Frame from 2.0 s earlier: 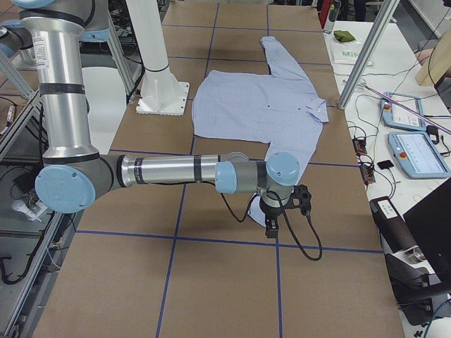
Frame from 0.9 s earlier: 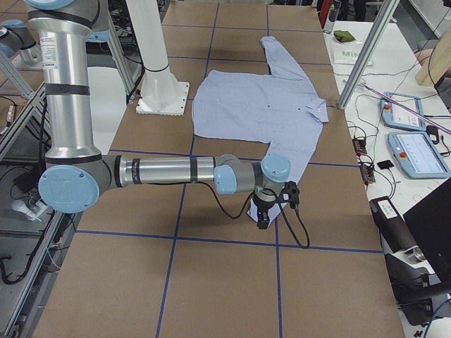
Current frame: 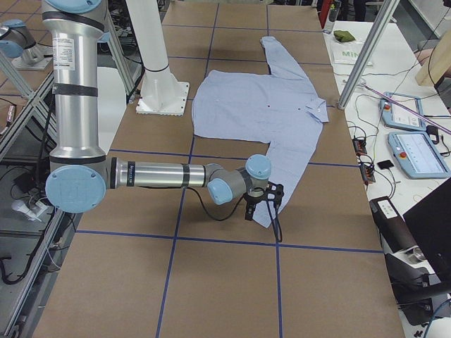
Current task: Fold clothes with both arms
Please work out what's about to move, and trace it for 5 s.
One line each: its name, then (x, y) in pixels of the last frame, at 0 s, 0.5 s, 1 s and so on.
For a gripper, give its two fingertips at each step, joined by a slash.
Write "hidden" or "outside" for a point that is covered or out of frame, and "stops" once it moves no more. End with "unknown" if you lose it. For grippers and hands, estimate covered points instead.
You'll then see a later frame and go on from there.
light blue long-sleeved shirt: (266, 116) (266, 116) (266, 116) (266, 116) (266, 116) (266, 116) (265, 114) (263, 110) (261, 105) stops
robot's right gripper: (253, 199)/(249, 217) (256, 204)/(250, 220) (256, 204)/(250, 218) (254, 206)/(249, 217) (251, 212)/(250, 214) (255, 203)/(255, 203) (281, 163)/(281, 163) (288, 117)/(288, 117) (289, 87)/(289, 88) (286, 78)/(286, 78) (284, 75)/(284, 75)

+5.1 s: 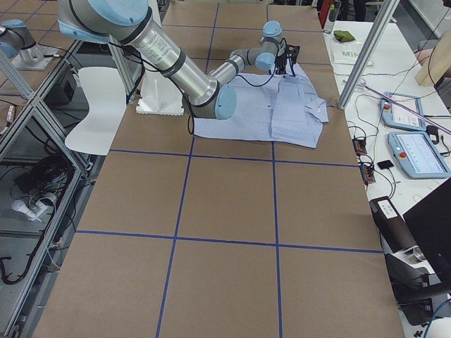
robot's left gripper: outside/(261, 1) outside/(261, 1) outside/(261, 1) (264, 3)/(260, 9) (263, 18)/(262, 23) (265, 26)/(266, 30) (266, 31)/(268, 36) (266, 33)/(267, 37) (265, 35)/(266, 39) stops
robot's right gripper: (284, 74)/(284, 74) (283, 72)/(283, 72) (282, 68)/(281, 73) (283, 59)/(278, 72) (282, 78)/(276, 92) (278, 100)/(272, 115) (278, 105)/(272, 121) stops

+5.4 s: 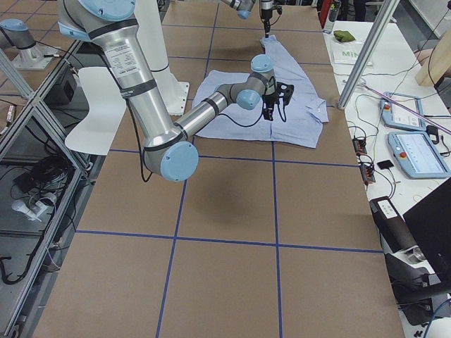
robot's left gripper: (267, 38)/(267, 38) (276, 38)/(276, 38) (277, 62)/(277, 62) (281, 81)/(281, 81) (272, 96)/(272, 96) (269, 100)/(269, 100) (264, 99)/(272, 98) (256, 88)/(264, 87) (250, 65)/(254, 64) (249, 52)/(251, 51) (251, 50)/(253, 49)
robot's right gripper: (277, 105)/(271, 120) (275, 109)/(269, 124) (270, 125)/(264, 141) (266, 135)/(260, 152) (267, 136)/(260, 153) (266, 139)/(259, 155) (263, 139)/(256, 156) (245, 123)/(236, 139) (219, 117)/(208, 129) (204, 120)/(193, 130) (202, 126)/(192, 134)

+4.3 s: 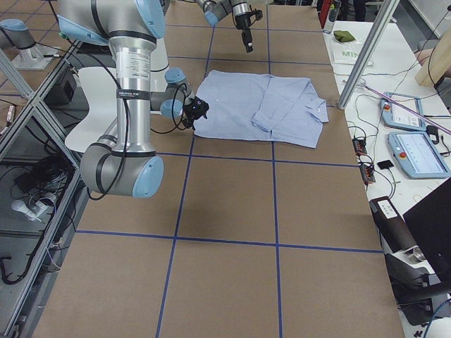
robot's left gripper: (249, 54)/(251, 53) (250, 51)/(252, 50) (251, 50)/(253, 49) (251, 50)/(254, 49) (251, 50)/(254, 49) (251, 50)/(253, 49) (244, 49)/(247, 50) (229, 58)/(232, 60) (222, 63)/(225, 67) (216, 67)/(218, 72) (215, 69)/(217, 74)
robot's right gripper: (206, 119)/(195, 129) (202, 124)/(191, 133) (201, 127)/(192, 134) (200, 129)/(193, 135) (200, 131)/(193, 136) (197, 133)/(196, 133) (195, 127)/(195, 127) stops

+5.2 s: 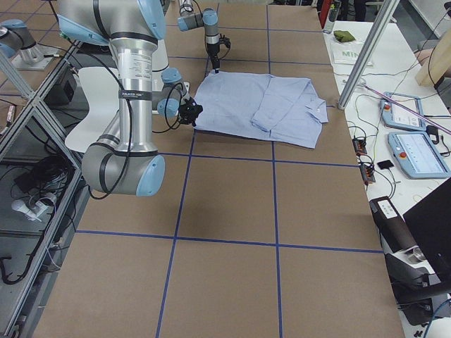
light blue long-sleeved shirt: (259, 107) (259, 107) (259, 107) (259, 107) (258, 107) (257, 107) (255, 106) (253, 104) (261, 104) (267, 104) (273, 104)
robot's left gripper: (215, 70)/(217, 74) (215, 70)/(217, 74) (214, 71)/(216, 73) (213, 71)/(214, 74) (213, 72)/(213, 72) (210, 68)/(210, 68) (198, 67)/(199, 67) (199, 63)/(199, 63) (219, 54)/(219, 54) (231, 48)/(231, 48) (248, 48)/(248, 48)
robot's right gripper: (195, 126)/(194, 126) (195, 125)/(194, 126) (195, 125)/(194, 125) (195, 125)/(195, 125) (195, 125)/(195, 125) (196, 124)/(196, 124) (195, 126)/(194, 126) (198, 119)/(198, 120) (220, 108)/(220, 108) (240, 96)/(240, 96) (259, 91)/(259, 92)

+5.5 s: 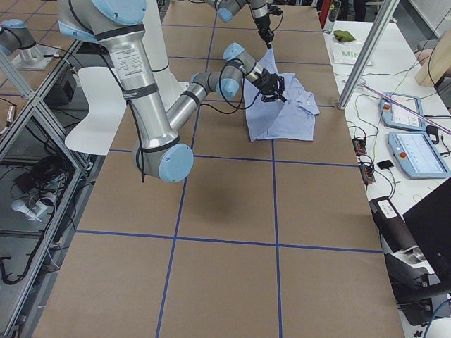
robot's left gripper: (269, 49)/(270, 49) (281, 60)/(281, 60) (286, 65)/(286, 65) (289, 68)/(289, 68) (293, 67)/(294, 68) (297, 58)/(300, 60) (296, 54)/(299, 56) stops
robot's right gripper: (285, 101)/(285, 101) (299, 115)/(298, 115) (306, 124)/(305, 124) (307, 132)/(307, 132) (307, 133)/(306, 134) (314, 127)/(308, 131) (287, 124)/(281, 129) (267, 129)/(261, 135) (259, 130)/(251, 136) (258, 132)/(247, 140) (257, 135)/(250, 140)

